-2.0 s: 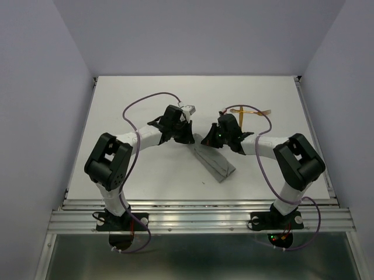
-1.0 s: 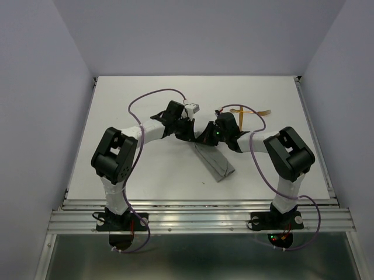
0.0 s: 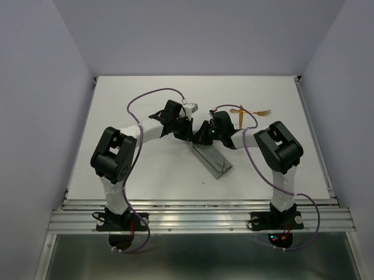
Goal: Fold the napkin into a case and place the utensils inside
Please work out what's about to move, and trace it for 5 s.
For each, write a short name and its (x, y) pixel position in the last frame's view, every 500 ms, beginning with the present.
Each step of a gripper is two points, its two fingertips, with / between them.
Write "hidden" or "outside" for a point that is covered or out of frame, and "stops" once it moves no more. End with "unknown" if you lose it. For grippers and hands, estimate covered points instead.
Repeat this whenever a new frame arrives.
robot's left gripper: (194, 140)/(194, 140) (195, 140)/(195, 140) (195, 140)/(195, 140) (196, 139)/(196, 139) (196, 140)/(196, 140) (196, 140)/(196, 140) (196, 139)/(196, 139) (195, 140)/(195, 140) (194, 139)/(195, 139) (192, 127)/(193, 127) (189, 136)/(189, 136)
robot's right gripper: (191, 140)/(191, 140) (196, 136)/(196, 136) (197, 135)/(197, 135) (194, 138)/(194, 138) (196, 137)/(196, 137) (194, 137)/(194, 137) (193, 138)/(193, 138) (190, 141)/(190, 141) stops

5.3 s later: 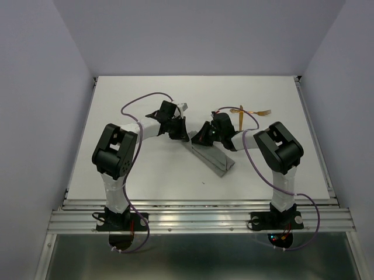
robot's left gripper: (189, 140)/(189, 140) (190, 139)/(190, 139) (191, 138)/(191, 138) (192, 138)/(192, 138) (195, 137)/(195, 137) (197, 128)/(197, 128) (192, 133)/(192, 133) (199, 160)/(199, 160) (200, 163)/(200, 163) stops
robot's right gripper: (191, 141)/(191, 141) (190, 140)/(190, 140) (193, 134)/(193, 134) (213, 136)/(213, 136) (212, 143)/(212, 143) (217, 140)/(224, 141) (211, 150)/(219, 148) (208, 166)/(216, 163) (213, 165)/(214, 165) (212, 164)/(212, 164) (208, 164)/(208, 164)

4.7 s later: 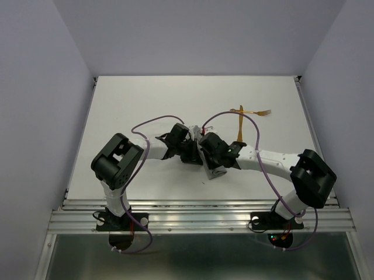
robot's left gripper: (202, 163)/(202, 163) (203, 164)/(203, 164) (201, 163)/(201, 163) (200, 151)/(200, 151) (202, 156)/(202, 156) (200, 155)/(200, 155) (200, 155)/(200, 155) (199, 154)/(199, 154) (199, 144)/(199, 144) (197, 145)/(197, 145) (197, 139)/(197, 139)
robot's right gripper: (210, 163)/(210, 163) (206, 166)/(206, 166) (205, 168)/(205, 168) (205, 167)/(205, 167) (205, 167)/(205, 167) (205, 161)/(206, 161) (206, 170)/(206, 170) (204, 172)/(204, 172) (204, 172)/(204, 172) (204, 172)/(204, 172) (206, 162)/(206, 162)

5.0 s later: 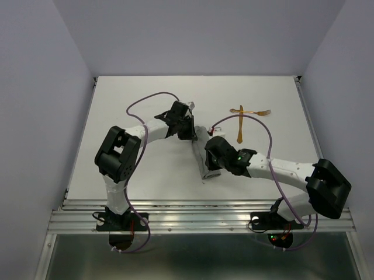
robot's left gripper: (197, 139)/(197, 139) (193, 130)/(193, 130) (189, 138)/(189, 138) (190, 138)/(190, 138) (190, 138)/(190, 138) (190, 138)/(190, 138) (189, 135)/(189, 135) (191, 130)/(191, 130) (190, 132)/(190, 132) (191, 133)/(191, 133) (192, 128)/(192, 128)
robot's right gripper: (206, 162)/(206, 162) (207, 138)/(207, 138) (199, 138)/(199, 138) (195, 136)/(195, 136) (193, 135)/(193, 135) (191, 135)/(191, 135) (191, 134)/(191, 134) (191, 134)/(191, 134) (190, 135)/(190, 135) (196, 131)/(197, 131) (206, 136)/(208, 136)

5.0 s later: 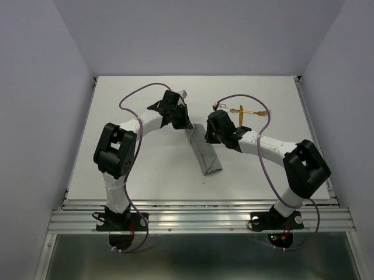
grey cloth napkin: (204, 149) (204, 149) (204, 149) (204, 149) (199, 150) (182, 154) (161, 160) (155, 163) (161, 162) (167, 159) (171, 156)
robot's left gripper: (192, 128)/(192, 128) (174, 118)/(174, 118) (160, 126)/(160, 126) (159, 129)/(159, 129) (157, 128)/(157, 128) (144, 118)/(144, 118) (138, 115)/(138, 115) (138, 115)/(138, 115) (138, 115)/(138, 115) (139, 119)/(139, 119) (147, 133)/(147, 133)
robot's right gripper: (206, 136)/(208, 136) (196, 149)/(207, 145) (194, 154)/(204, 149) (195, 155)/(201, 151) (194, 153)/(194, 153) (177, 157)/(177, 157) (160, 159)/(160, 159) (153, 162)/(153, 162) (162, 160)/(162, 160) (171, 156)/(171, 156) (178, 147)/(185, 146)

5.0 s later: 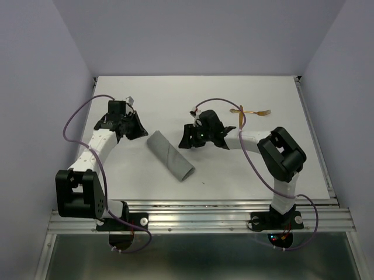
grey cloth napkin: (171, 156) (171, 156) (172, 155) (176, 145) stops
gold knife: (240, 124) (240, 124) (240, 124) (240, 124) (240, 124) (239, 125) (230, 127) (218, 133) (215, 136) (209, 135) (203, 135)
robot's left gripper: (147, 133)/(147, 133) (154, 138)/(154, 138) (155, 142)/(155, 142) (152, 137)/(152, 137) (148, 129)/(148, 129) (148, 130)/(148, 130) stops
robot's right gripper: (178, 147)/(185, 146) (183, 161)/(183, 161) (192, 166)/(192, 166) (198, 145)/(202, 144) (229, 116)/(242, 118) (239, 120)/(249, 123) (229, 125)/(233, 126) (213, 126)/(220, 127) (222, 129)/(229, 130) (224, 138)/(232, 141) (213, 120)/(221, 123)

